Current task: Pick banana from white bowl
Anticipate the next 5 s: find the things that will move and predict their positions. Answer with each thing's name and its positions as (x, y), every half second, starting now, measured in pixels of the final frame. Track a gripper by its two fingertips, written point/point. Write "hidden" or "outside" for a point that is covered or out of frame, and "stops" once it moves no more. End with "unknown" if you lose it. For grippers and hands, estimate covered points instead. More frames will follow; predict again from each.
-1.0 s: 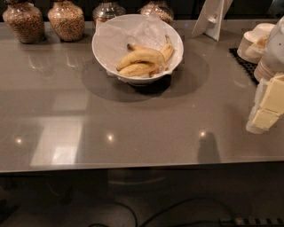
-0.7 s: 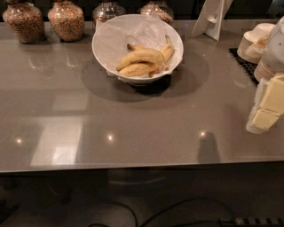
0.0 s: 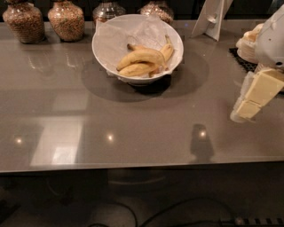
robot gripper: (237, 119)/(237, 44) (203, 97)/(212, 31) (184, 82)/(196, 19) (172, 72)/(186, 12) (163, 67)/(178, 9) (154, 64)/(165, 20) (145, 60)/(153, 31) (139, 58)/(145, 39) (138, 61)/(146, 39) (140, 65)/(147, 43) (144, 64)/(150, 45)

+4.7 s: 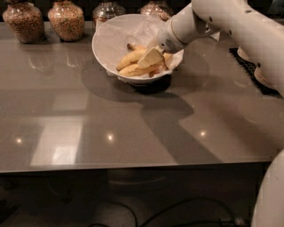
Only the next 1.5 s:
curved yellow banana: (142, 57) (145, 56) (146, 51) (147, 44)
robot gripper: (141, 66)/(148, 45) (145, 63)/(152, 45) (148, 58)/(154, 41) (149, 52)/(156, 36)

